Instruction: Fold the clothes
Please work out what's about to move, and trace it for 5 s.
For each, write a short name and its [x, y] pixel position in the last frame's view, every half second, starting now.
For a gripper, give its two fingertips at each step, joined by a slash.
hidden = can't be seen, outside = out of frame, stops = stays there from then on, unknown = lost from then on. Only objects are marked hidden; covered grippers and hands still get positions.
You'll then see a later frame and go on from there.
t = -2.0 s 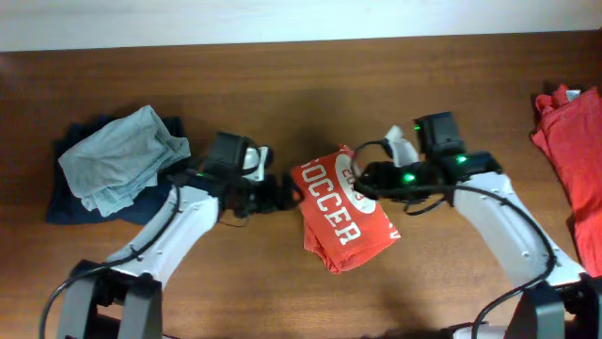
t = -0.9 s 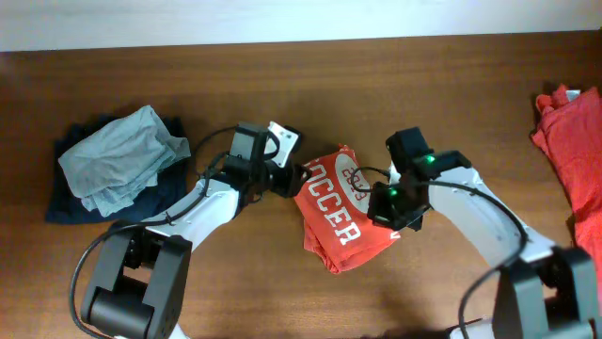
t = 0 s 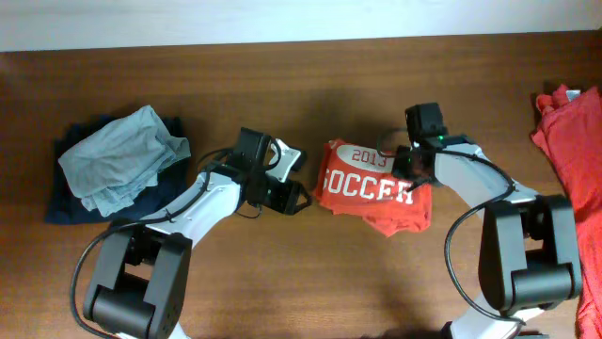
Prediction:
red folded soccer shirt: [374, 186] [374, 186] [374, 187] [377, 191] [380, 195] [381, 196] [382, 196] [383, 196] [384, 197] [388, 200] [359, 177]
robot's left gripper: [296, 195]/[309, 200] [295, 163]/[319, 175] [287, 167]/[315, 176] [285, 172]/[319, 177] [322, 178]/[347, 181] [337, 196]/[360, 198] [338, 190]/[359, 189] [341, 184]/[357, 182] [353, 190]/[371, 190] [364, 189]/[365, 189] [353, 192]/[356, 192]
robot's right gripper: [410, 170]/[410, 170] [392, 160]/[393, 160] [369, 185]/[369, 185] [381, 195]/[381, 195] [380, 195]/[381, 195] [380, 194]/[381, 194] [380, 195]/[380, 195] [380, 195]/[381, 195] [380, 195]/[380, 195] [381, 198]/[382, 198] [397, 184]/[397, 184]

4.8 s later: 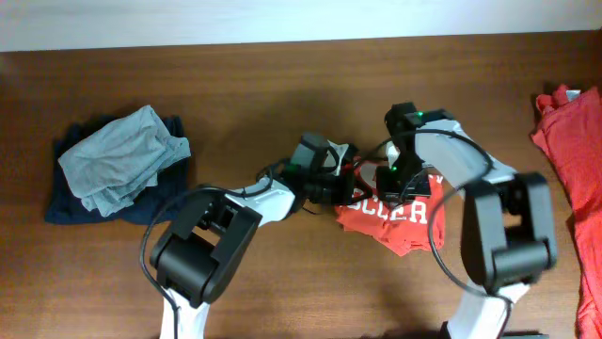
red folded soccer shirt: [392, 204] [308, 136] [184, 119] [139, 106] [126, 122] [116, 145] [111, 154] stops
robot's left gripper: [366, 193]/[368, 193] [313, 137]/[316, 137] [173, 104]/[175, 102] [119, 91]/[120, 89] [78, 148]/[78, 145] [72, 173]/[78, 158] [24, 192]/[39, 158] [132, 115]/[132, 115] [162, 133]/[162, 133] [113, 87]/[145, 86] [98, 140]/[165, 143]
robot's right gripper: [390, 206]/[391, 206] [411, 163]/[411, 163] [412, 166]/[412, 166] [412, 170]/[413, 170] [413, 174]/[414, 174] [413, 174]/[414, 174] [413, 174]/[414, 174] [413, 173]/[414, 173] [414, 175]/[414, 175] [409, 144]/[413, 145] [432, 165]/[492, 152]

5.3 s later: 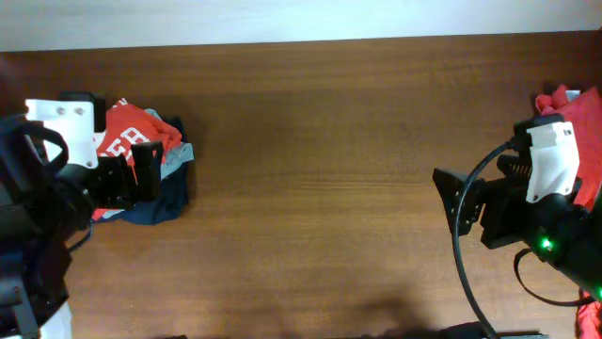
robot's left gripper: [101, 146]/[168, 148] [107, 159]/[172, 160] [108, 160]/[173, 161] [108, 160]/[173, 161] [108, 160]/[173, 161] [108, 160]/[172, 161] [107, 161]/[173, 162] [140, 145]/[200, 156] [161, 195]/[215, 206] [168, 212]/[219, 222] [166, 212]/[217, 221]
robot's right gripper: [433, 172]/[493, 159] [440, 172]/[502, 161] [443, 210]/[504, 203] [415, 234]/[463, 228] [407, 232]/[454, 226] stops

